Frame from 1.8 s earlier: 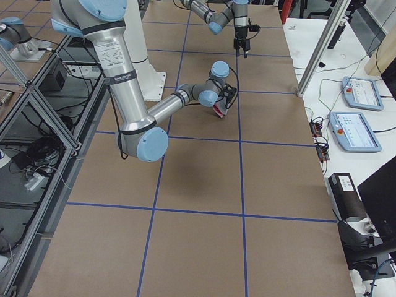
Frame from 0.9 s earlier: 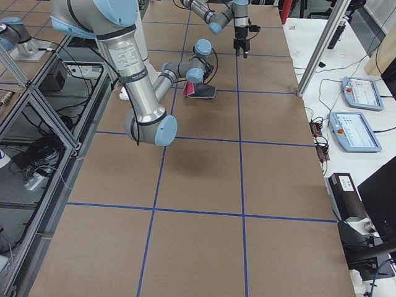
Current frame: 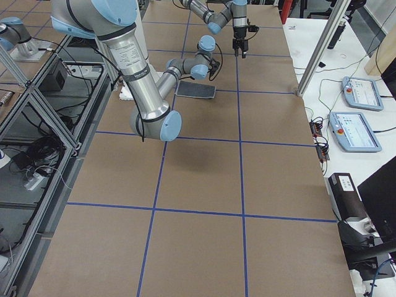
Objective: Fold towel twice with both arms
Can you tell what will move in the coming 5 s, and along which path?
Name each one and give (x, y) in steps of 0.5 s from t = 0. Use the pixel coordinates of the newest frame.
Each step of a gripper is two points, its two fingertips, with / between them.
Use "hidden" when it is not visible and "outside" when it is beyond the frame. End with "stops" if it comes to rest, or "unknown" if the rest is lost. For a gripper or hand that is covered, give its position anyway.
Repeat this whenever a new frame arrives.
robot's left gripper: (236, 56)/(243, 57) (224, 58)/(230, 60) (204, 71)/(210, 74) (188, 76)/(193, 80) (181, 76)/(185, 81) (179, 78)/(182, 82) (178, 80)/(181, 84) (178, 82)/(181, 85) (180, 83)/(180, 83) (181, 82)/(181, 82) (193, 81)/(193, 81)
robot's right gripper: (200, 67)/(194, 78) (222, 74)/(214, 86) (238, 90)/(232, 104) (242, 99)/(237, 114) (242, 99)/(238, 114) (242, 99)/(237, 115) (242, 100)/(237, 116) (242, 101)/(237, 116) (242, 102)/(237, 117) stops

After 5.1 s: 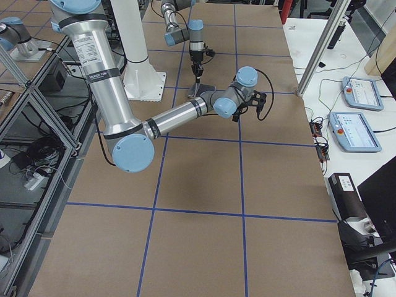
grey and pink towel: (201, 91) (203, 91) (206, 91) (207, 91) stops
robot's left gripper: (197, 82)/(197, 82) (207, 82)/(207, 82) (210, 84)/(210, 84) (213, 84)/(213, 84) (215, 87)/(215, 87) (217, 85)/(221, 86) (218, 82)/(227, 84) (218, 83)/(226, 85) (217, 85)/(226, 87) (218, 90)/(226, 92) (219, 90)/(228, 93)

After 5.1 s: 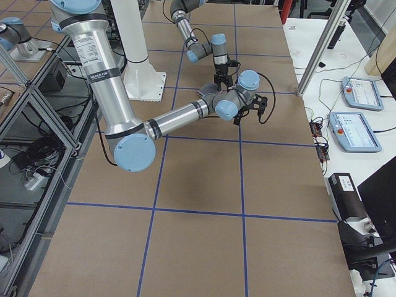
robot's left gripper: (220, 90)/(229, 92) (228, 85)/(237, 87) (241, 75)/(249, 77) (253, 50)/(255, 55) (263, 22)/(260, 29) (258, 4)/(252, 12) (240, 0)/(235, 7) outside outside outside outside
robot's right gripper: (242, 107)/(237, 122) (243, 107)/(238, 122) (249, 108)/(245, 123) (253, 116)/(253, 131) (257, 127)/(259, 142) (258, 144)/(262, 159) (250, 164)/(254, 184) (239, 177)/(240, 199) (227, 174)/(226, 197) (226, 169)/(223, 190) (225, 171)/(223, 192)

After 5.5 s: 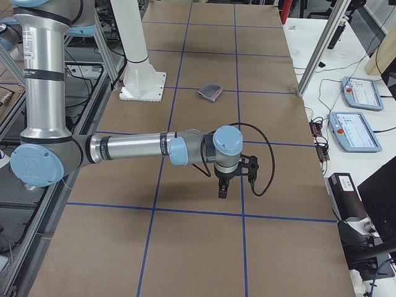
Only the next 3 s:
robot's right gripper: (225, 172)/(223, 193) (223, 175)/(220, 196) (223, 174)/(221, 195) (225, 173)/(224, 195) (226, 176)/(224, 198) (224, 178)/(223, 199) (222, 181)/(222, 202)

